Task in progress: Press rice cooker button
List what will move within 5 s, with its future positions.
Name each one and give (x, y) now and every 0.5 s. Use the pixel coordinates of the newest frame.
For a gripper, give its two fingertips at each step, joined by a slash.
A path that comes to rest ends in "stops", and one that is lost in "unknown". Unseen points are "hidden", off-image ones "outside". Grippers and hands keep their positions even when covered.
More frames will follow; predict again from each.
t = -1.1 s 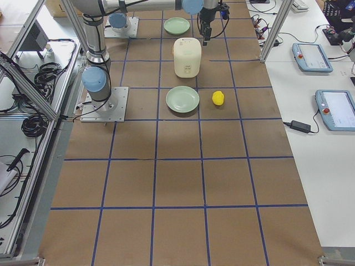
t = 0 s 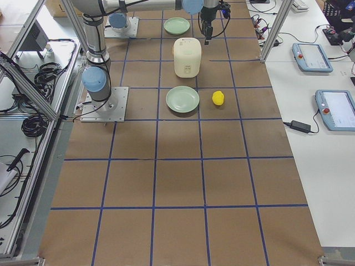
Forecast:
robot gripper: (206, 44)/(206, 43) (205, 44)/(205, 43) (202, 43)/(202, 42) (196, 44)/(196, 43) (195, 48)/(195, 47) (193, 52)/(193, 51) (192, 50)/(192, 49) (191, 51)/(191, 50) (189, 52)/(189, 51) (190, 50)/(190, 49) (193, 44)/(193, 43)

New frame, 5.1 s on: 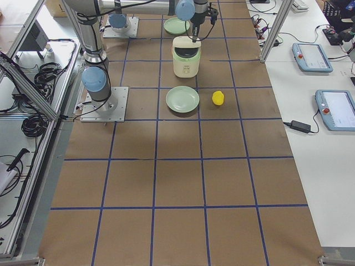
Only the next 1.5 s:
cream rice cooker: (186, 57) (186, 53) (186, 50) (186, 47)
robot gripper: (194, 42)/(194, 41) (198, 43)/(198, 42) (202, 43)/(202, 42) (206, 44)/(206, 43)

